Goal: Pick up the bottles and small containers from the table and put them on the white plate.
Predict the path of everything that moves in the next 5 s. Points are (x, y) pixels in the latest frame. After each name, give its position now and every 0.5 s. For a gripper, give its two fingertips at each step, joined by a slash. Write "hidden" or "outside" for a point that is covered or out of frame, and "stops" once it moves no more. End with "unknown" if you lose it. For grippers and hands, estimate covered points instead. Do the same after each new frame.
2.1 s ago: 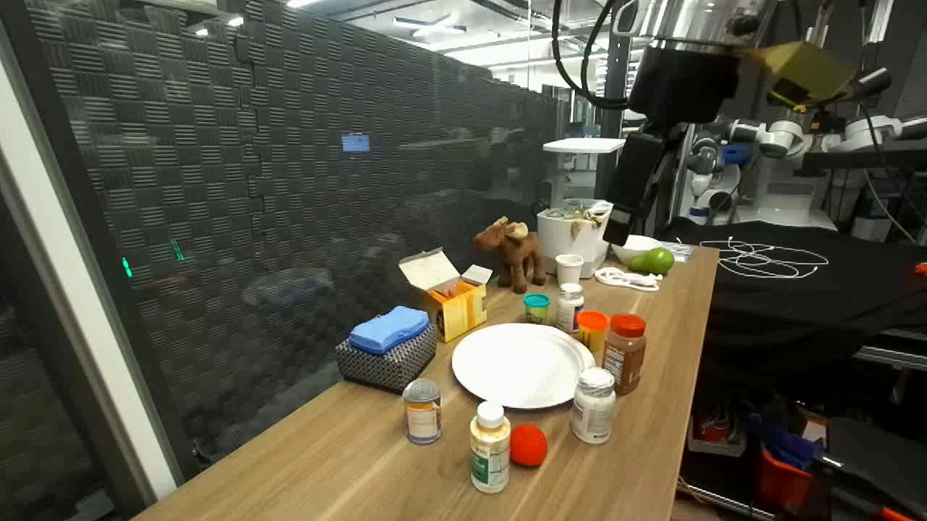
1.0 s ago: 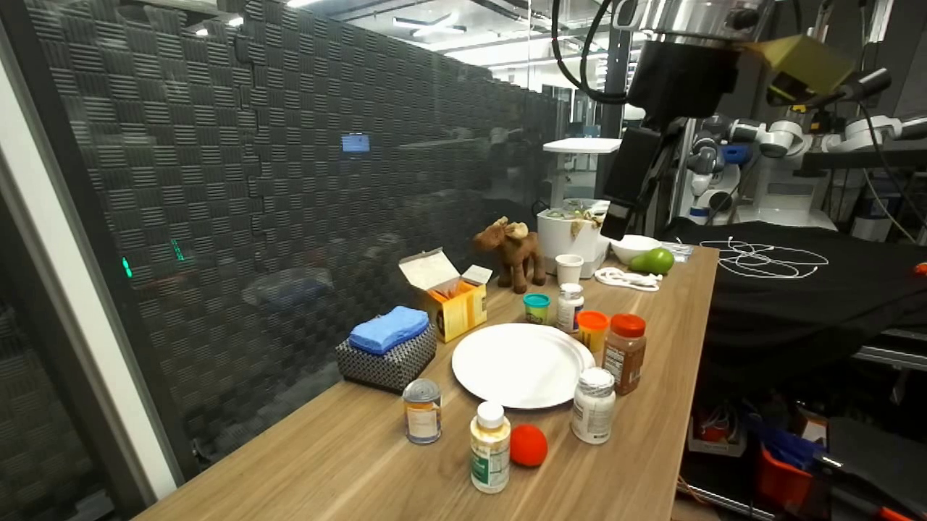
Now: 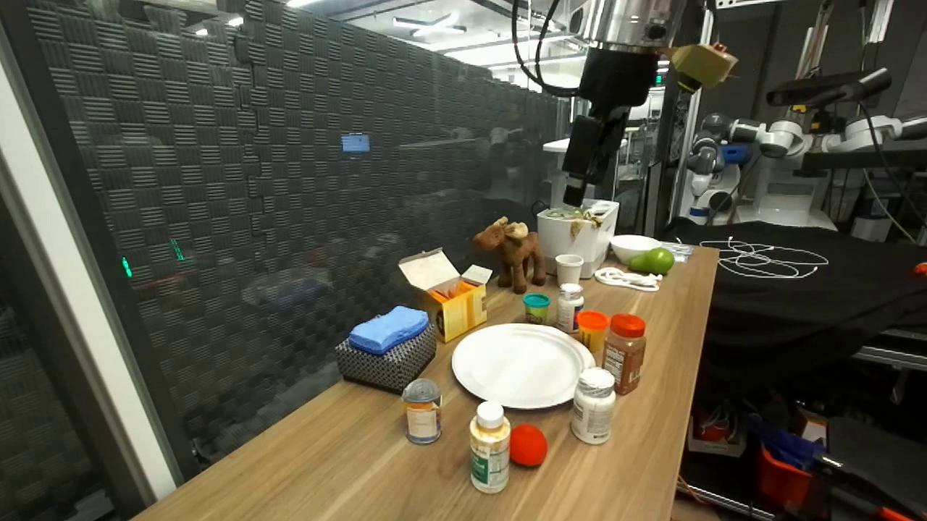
yellow tub with teal lid: (536, 308) (536, 308) (536, 308) (536, 308) (536, 308) (536, 308) (536, 308) (536, 308) (535, 308) (513, 308) (497, 297)
gripper: (595, 185)/(575, 204) (551, 204)/(534, 222) (547, 204)/(531, 222) (551, 228)/(534, 247) (551, 252)/(535, 270) (549, 269)/(536, 284) (548, 289)/(536, 304) (545, 298)/(533, 312) (541, 305)/(533, 314) (520, 307)/(509, 317) (504, 293)/(490, 306)

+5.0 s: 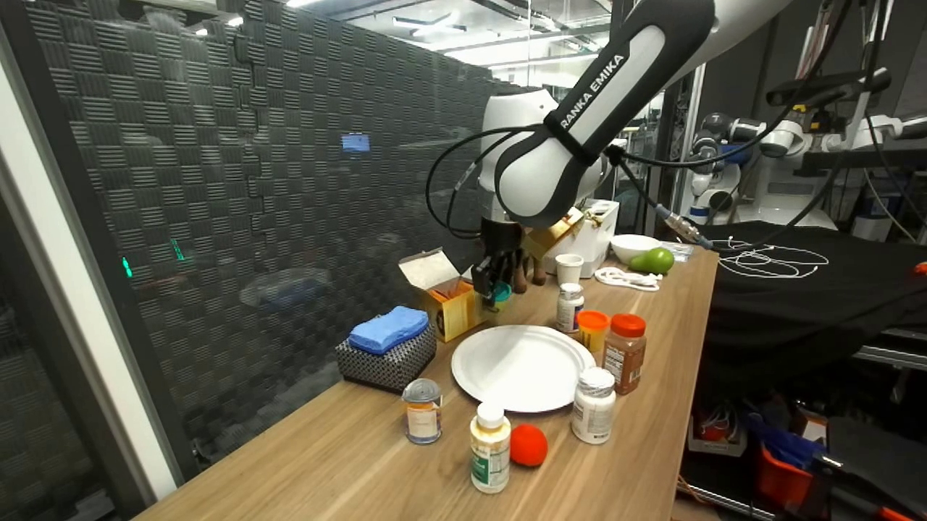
yellow tub with teal lid: (497, 297) (521, 283) (519, 307) (503, 337) (488, 340) stops
gripper: (504, 293)/(490, 306) (528, 276)/(513, 290) (529, 301)/(513, 314) (512, 331)/(496, 344) (497, 333)/(481, 346) (499, 335)/(482, 348) (506, 329)/(482, 348) (516, 291)/(484, 310) (558, 249)/(521, 261) (587, 248)/(549, 257) (586, 269)/(548, 279)

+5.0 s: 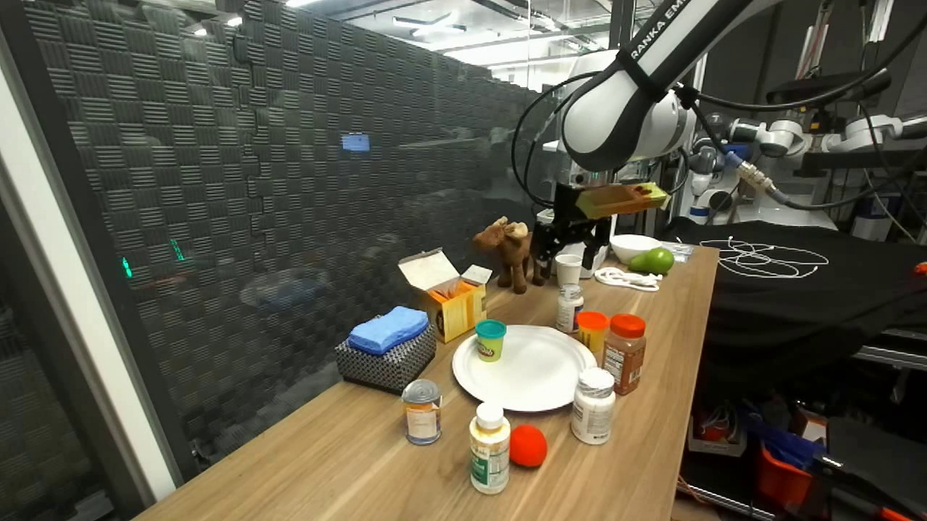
white pill bottle with purple label: (569, 308) (569, 308) (569, 308) (568, 308) (559, 302) (541, 297) (531, 306) (525, 316) (522, 323) stops
gripper: (586, 269)/(548, 279) (588, 277)/(548, 286) (589, 285)/(550, 295) (580, 295)/(560, 300) (570, 288)/(550, 293) (553, 279)/(532, 287) (540, 289)/(519, 296) (538, 300)/(518, 305) (534, 309)/(515, 314) (536, 312)/(510, 318) (549, 291)/(507, 301)

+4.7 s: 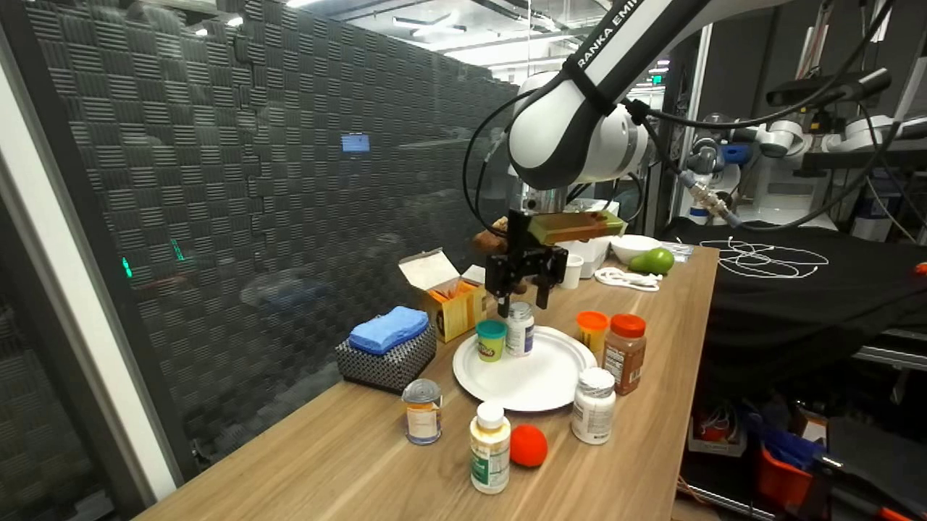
yellow tub with orange lid: (591, 331) (591, 331) (591, 331) (591, 331) (591, 331) (591, 331) (591, 331) (589, 327) (586, 323) (583, 318) (569, 320)
gripper: (540, 309)/(506, 317) (558, 284)/(517, 292) (599, 278)/(557, 284) (615, 288)/(573, 294) (617, 306)/(575, 314) (612, 309)/(570, 318) (611, 312)/(569, 322) (607, 318)/(570, 327) (602, 322)/(578, 327) (593, 308)/(570, 315) (579, 308)/(557, 317)

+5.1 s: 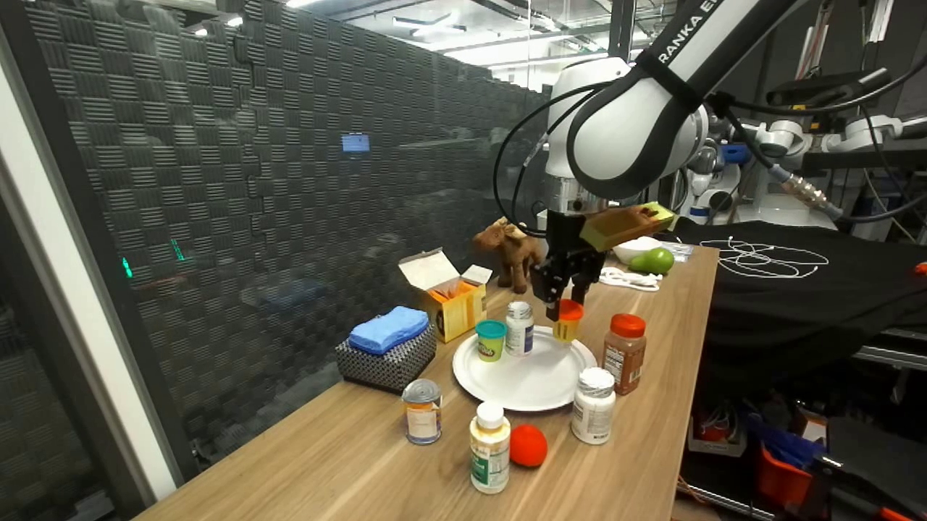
yellow tub with orange lid: (566, 321) (560, 330) (554, 334) stops
gripper: (576, 309)/(555, 319) (569, 318)/(550, 330) (561, 321)/(544, 332) (559, 325)/(542, 336) (563, 320)/(544, 335) (567, 303)/(539, 324) (585, 289)/(545, 304) (635, 290)/(586, 301) (665, 311)/(614, 324) (657, 313)/(609, 328) (634, 324)/(608, 333)

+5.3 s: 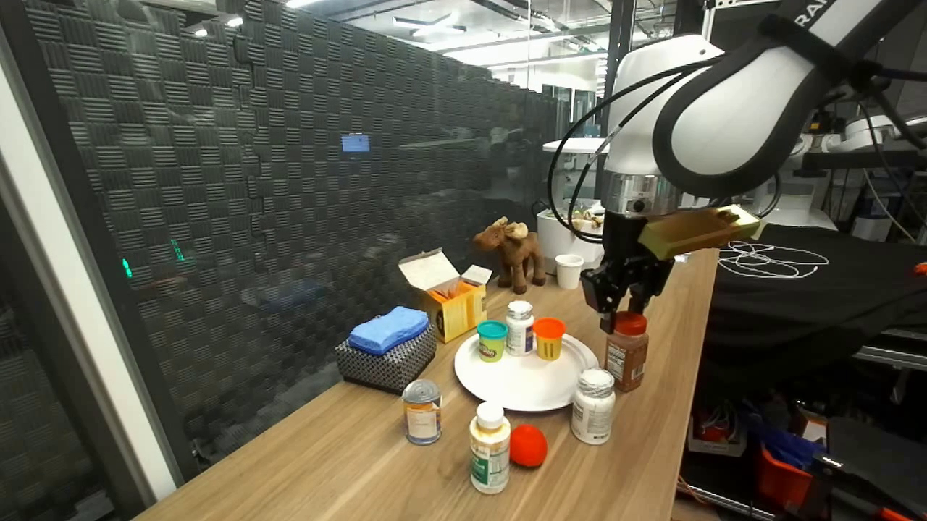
white pill bottle with purple label: (519, 329) (519, 329) (519, 329) (515, 326) (509, 321) (506, 318) (507, 318) (503, 317) (498, 316) stops
brown spice jar with red lid: (626, 352) (605, 323) (568, 322) (545, 326) (532, 324) (527, 324) (529, 326) (524, 325) stops
gripper: (632, 323)/(609, 331) (613, 292)/(588, 301) (578, 288)/(552, 298) (538, 305)/(513, 314) (532, 295)/(509, 302) (535, 298)/(513, 305) (536, 298)/(515, 305) (529, 296)/(509, 303) (524, 302)/(505, 309) (531, 299)/(497, 312) (526, 288)/(486, 304)

